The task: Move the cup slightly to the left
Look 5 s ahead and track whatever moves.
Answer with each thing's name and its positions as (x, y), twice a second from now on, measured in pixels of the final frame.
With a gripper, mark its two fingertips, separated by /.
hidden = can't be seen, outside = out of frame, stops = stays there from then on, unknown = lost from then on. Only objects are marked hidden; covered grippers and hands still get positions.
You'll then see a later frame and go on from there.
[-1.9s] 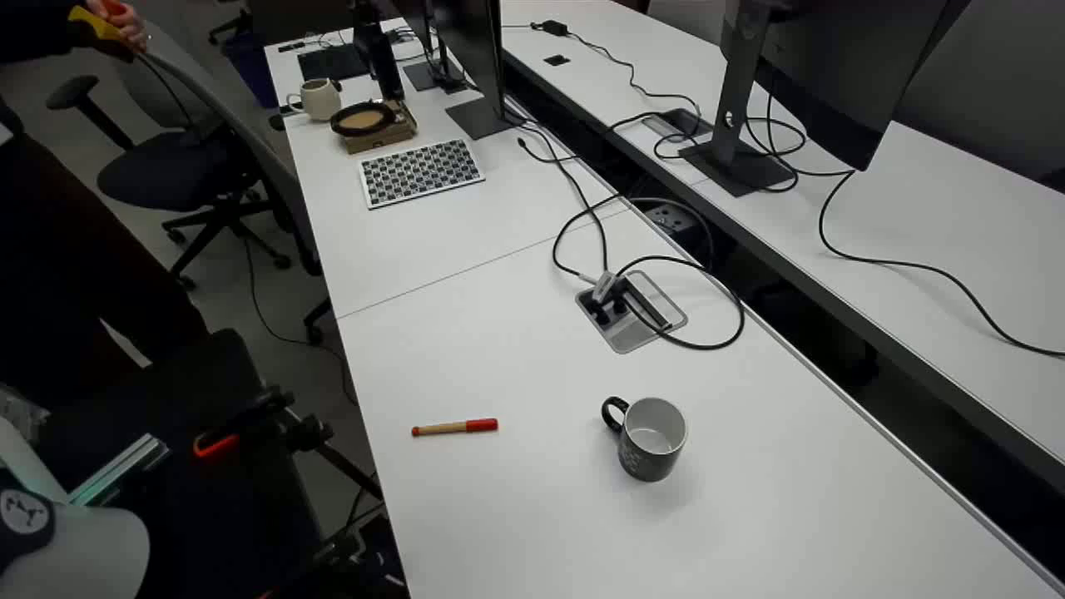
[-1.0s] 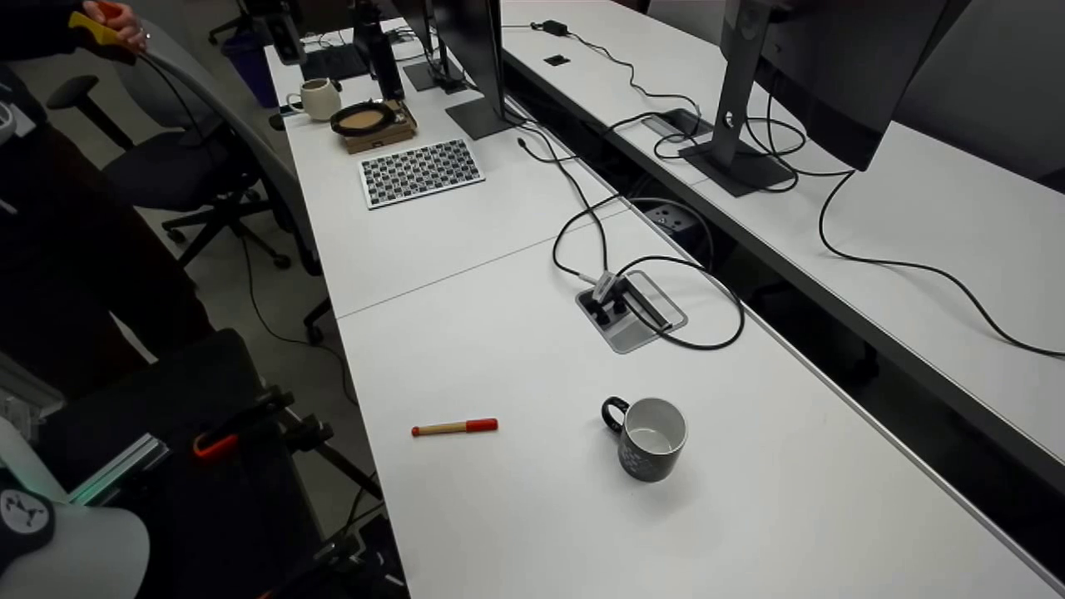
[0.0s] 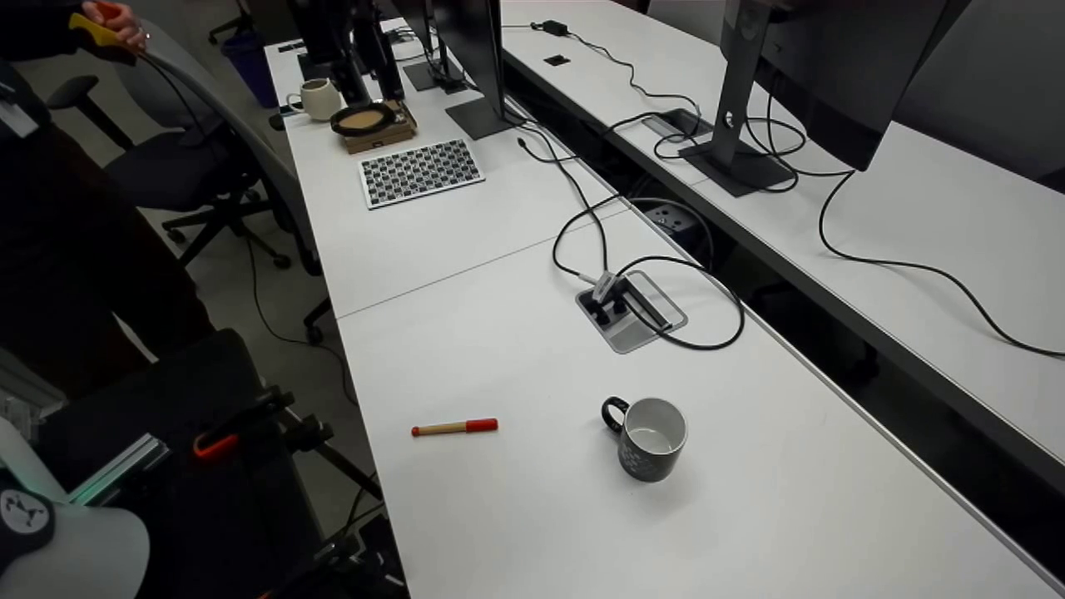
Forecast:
gripper: (367, 104)/(384, 71) (390, 147)/(425, 108) (446, 210)/(494, 172) (481, 270)/(541, 239) (481, 305)/(542, 281) (478, 307)/(537, 283) (499, 328)/(554, 305) (526, 347)/(578, 323) (549, 386)/(601, 365) (554, 388)/(606, 367) (562, 391)/(612, 367)

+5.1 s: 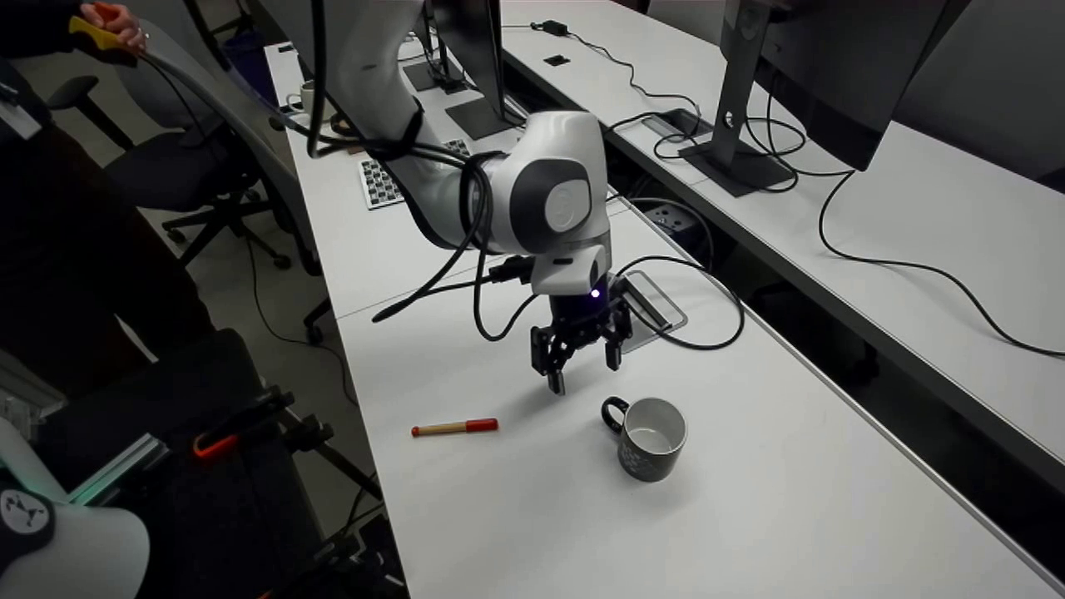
dark patterned mug: (649, 439) (649, 439) (649, 439) (648, 440) (648, 442) (649, 442) (659, 439) (666, 433) (646, 393) (625, 353) (607, 318)
gripper: (563, 393)/(613, 369) (582, 411)/(630, 385) (598, 407)/(643, 378) (601, 418)/(645, 388) (612, 420)/(636, 403) (621, 416)/(629, 410) (621, 416)/(629, 410) (641, 405)/(649, 399) (637, 374)/(644, 366) (600, 331)/(603, 323) (576, 316)/(575, 308)

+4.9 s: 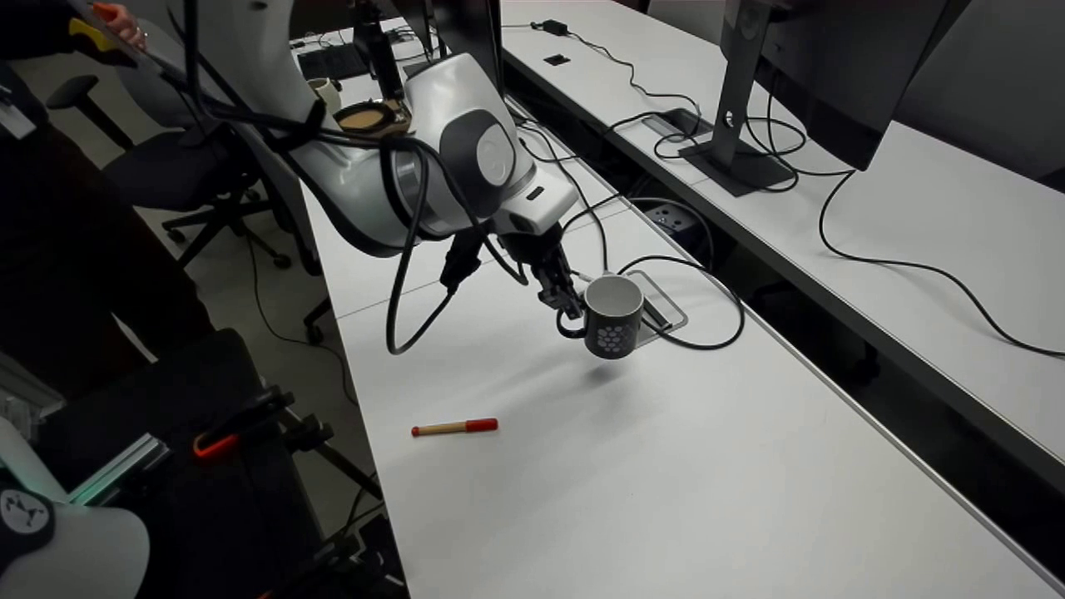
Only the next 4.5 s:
dark patterned mug: (607, 318) (600, 316) (582, 312) (543, 332) (508, 343) (495, 343) stops
gripper: (577, 315)/(577, 308) (575, 316)/(574, 309) (558, 312)/(556, 305) (517, 331)/(516, 324) (477, 344)/(476, 337) (472, 341)/(470, 334) (472, 352)/(461, 327) (498, 341)/(477, 304) (531, 281)/(499, 250) (541, 237)/(497, 216)

